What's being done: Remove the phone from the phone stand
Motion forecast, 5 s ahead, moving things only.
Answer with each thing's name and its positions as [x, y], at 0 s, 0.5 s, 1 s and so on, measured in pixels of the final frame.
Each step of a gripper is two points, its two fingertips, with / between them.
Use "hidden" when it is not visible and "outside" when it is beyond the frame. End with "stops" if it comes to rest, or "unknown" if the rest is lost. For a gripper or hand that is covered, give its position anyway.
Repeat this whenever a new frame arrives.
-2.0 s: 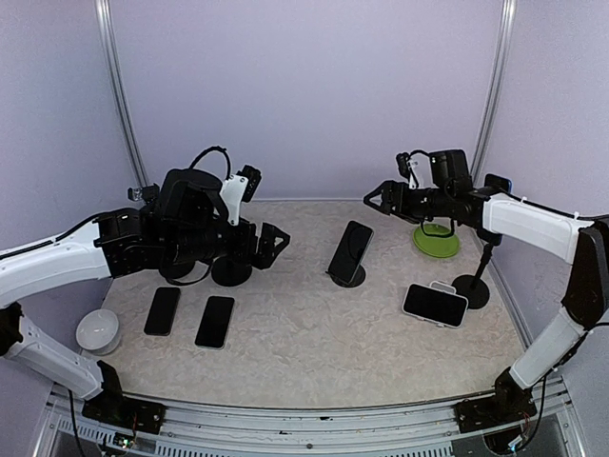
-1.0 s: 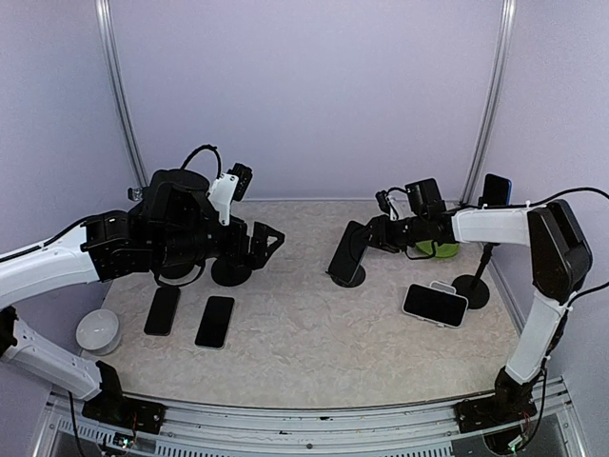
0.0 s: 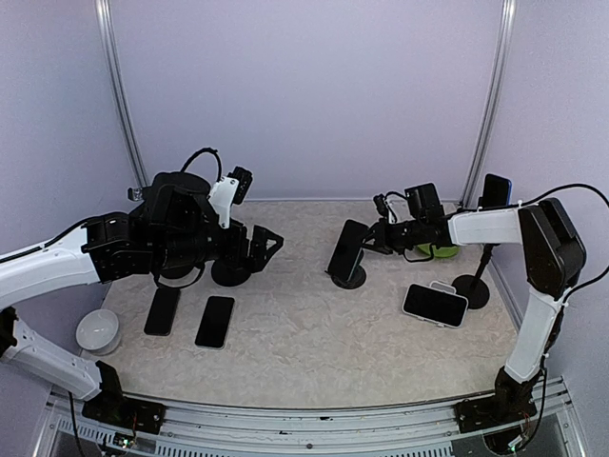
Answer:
black phone with teal edge: [348, 250] [342, 230] [330, 215] [329, 222] [324, 236] [314, 251] [305, 267] [292, 300] [285, 313] [281, 326] [283, 324]
robot's left gripper: [243, 229]/[282, 242] [257, 224]/[297, 236] [297, 235]/[336, 247] [300, 240]/[338, 250] [307, 241]/[340, 252] [312, 248]/[340, 257] [289, 280]/[317, 287] [276, 314]/[306, 317] [271, 329]/[301, 330] [267, 340]/[296, 339] [269, 337]/[298, 334]
robot's right gripper: [357, 243]/[358, 244] [357, 216]/[359, 217] [339, 209]/[340, 210] [338, 223]/[340, 224] [340, 224]/[342, 225] [339, 227]/[341, 229] [332, 231]/[344, 239] [344, 240]/[356, 249] [345, 240]/[361, 250] stops

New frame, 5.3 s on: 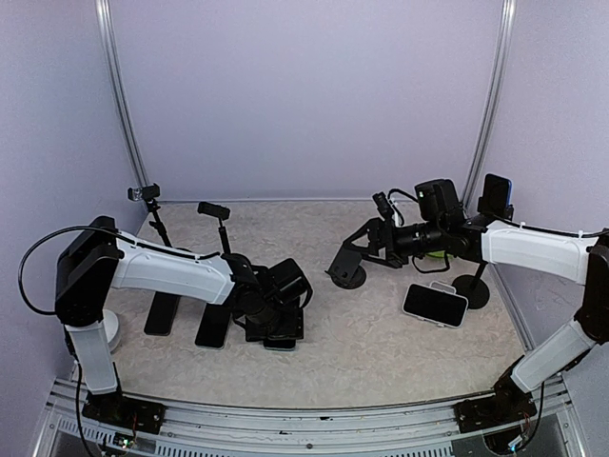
short black phone stand: [346, 265] [346, 265] [346, 265] [346, 265] [335, 262] [311, 253] [298, 257] [294, 261] stops
robot's left gripper: [266, 337]/[299, 334] [265, 320]/[305, 318] [273, 273]/[316, 268] [269, 248]/[312, 244] [256, 232]/[299, 226] [249, 225]/[291, 218] [247, 224]/[290, 217] [246, 224]/[288, 216] [241, 219]/[283, 215] [261, 222]/[301, 223] [276, 227]/[314, 231]
robot's right gripper: [345, 245]/[363, 255] [351, 253]/[367, 260] [356, 247]/[369, 252] [350, 249]/[355, 251] [343, 248]/[343, 248] [320, 233]/[320, 233] [303, 242]/[303, 242] [295, 243]/[299, 244] [296, 226]/[308, 229] [332, 229]/[347, 228] [401, 257]/[423, 254]

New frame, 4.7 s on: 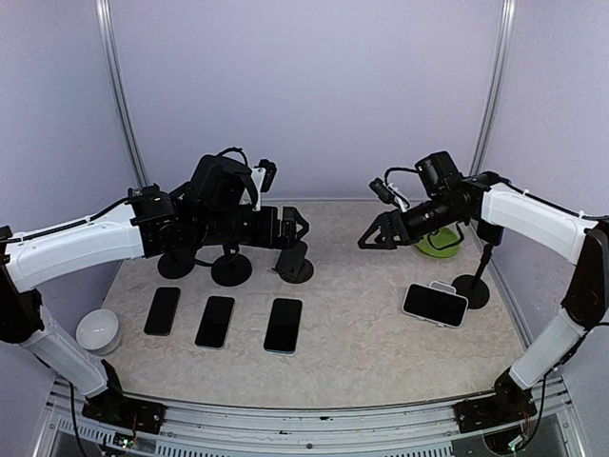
robot's left gripper: [268, 225]/[307, 228] [281, 230]/[319, 234] [286, 229]/[324, 234] [289, 233]/[326, 239] [297, 228]/[334, 234] [303, 228]/[339, 234] [308, 228]/[344, 234] [305, 224]/[339, 230] [305, 222]/[340, 228] stops
robot's right gripper: [361, 244]/[377, 242] [409, 271]/[435, 266] [414, 282]/[443, 276] [408, 272]/[434, 266] [407, 178]/[437, 176] [483, 146]/[520, 159] [482, 204]/[516, 218] [482, 211]/[508, 220] [489, 215]/[508, 219] [493, 212]/[506, 214] [494, 205]/[503, 206]

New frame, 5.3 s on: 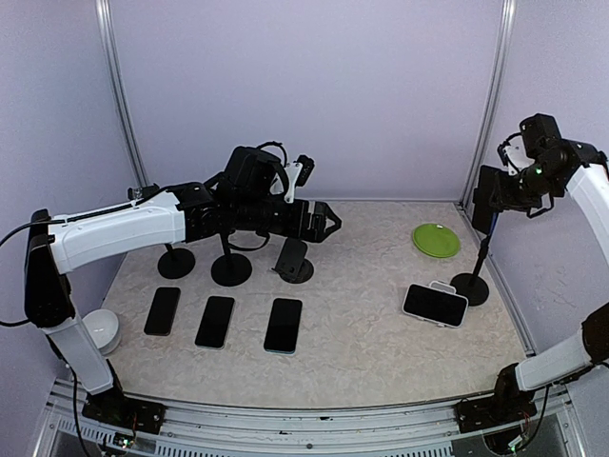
black phone with blue edge: [487, 200] [480, 181] [449, 168] [402, 168] [371, 189] [365, 193] [357, 193] [355, 194] [358, 198] [359, 202] [353, 203]
tall black clamp phone stand: [477, 255] [465, 234] [435, 222] [389, 225] [363, 248] [358, 251] [345, 256] [341, 262] [343, 267] [345, 272] [344, 274]
robot's left gripper: [305, 219]/[339, 225] [303, 220]/[338, 226] [301, 218]/[336, 224] [298, 203]/[335, 208] [317, 209]/[356, 215] [321, 218]/[359, 226] [324, 210]/[358, 221] [331, 210]/[363, 227] [346, 220]/[376, 239] [347, 225]/[372, 240] [342, 226]/[368, 240]
robot's right gripper: [492, 201]/[501, 202] [485, 183]/[493, 184] [469, 170]/[477, 171] [405, 168]/[414, 168] [375, 192]/[383, 192] [370, 200]/[378, 201] [362, 203]/[369, 206] [362, 208]/[369, 211] [364, 207]/[371, 210] [362, 213]/[376, 218] [363, 217]/[374, 222]

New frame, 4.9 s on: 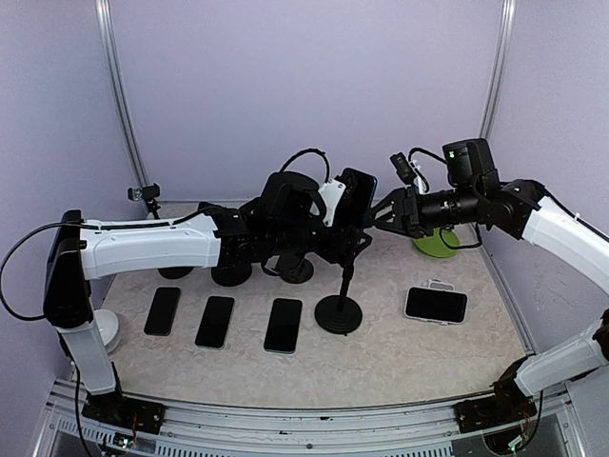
black phone with blue edge: [353, 203] [353, 203] [350, 203] [349, 204] [346, 204] [345, 202] [354, 208] [360, 195] [314, 167] [291, 170] [281, 173]
tall black clamp phone stand: [344, 274] [344, 274] [344, 274] [344, 274] [344, 275] [344, 275] [344, 280] [344, 280] [349, 259] [351, 232] [351, 237]
robot's left gripper: [343, 226]/[368, 240] [342, 226]/[368, 240] [340, 225]/[365, 238] [338, 225]/[362, 238] [334, 225]/[359, 237] [342, 227]/[361, 237] [355, 236]/[373, 247] [364, 223]/[381, 235] [323, 195]/[345, 202] [293, 197]/[320, 201] [282, 201]/[310, 202]
robot's right gripper: [365, 218]/[376, 224] [359, 216]/[368, 221] [361, 217]/[367, 219] [361, 219]/[366, 219] [361, 219]/[366, 219] [363, 218]/[369, 218] [365, 220]/[370, 220] [365, 214]/[370, 214] [365, 200]/[371, 201] [359, 178]/[366, 177] [353, 188]/[360, 187]

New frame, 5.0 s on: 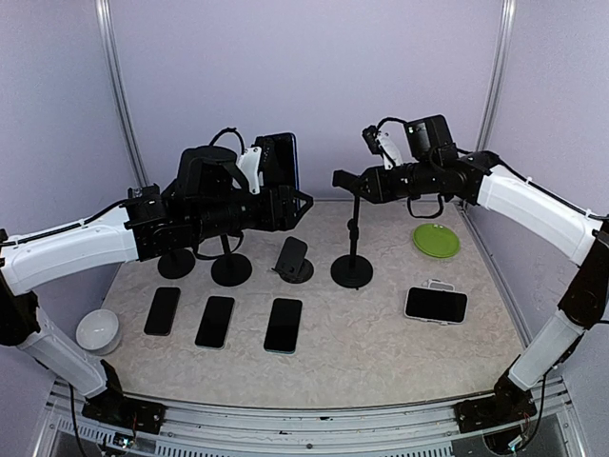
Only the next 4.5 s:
black phone with blue edge: [281, 172] [276, 179] [301, 232] [326, 295] [341, 326] [349, 337] stops
robot's left gripper: [282, 201]/[310, 201] [277, 207]/[306, 207] [292, 239]/[322, 239] [312, 321]/[344, 324] [332, 348]/[364, 350] [335, 358]/[367, 358] [335, 357]/[367, 356] [331, 352]/[362, 351] [326, 348]/[368, 346] [329, 321]/[372, 321]
robot's right gripper: [353, 188]/[360, 187] [347, 188]/[363, 185] [351, 173]/[380, 167] [398, 158]/[425, 159] [407, 185]/[432, 190] [412, 195]/[435, 201] [413, 202]/[437, 209] [412, 204]/[436, 212] [413, 208]/[436, 218] [424, 255]/[448, 267]

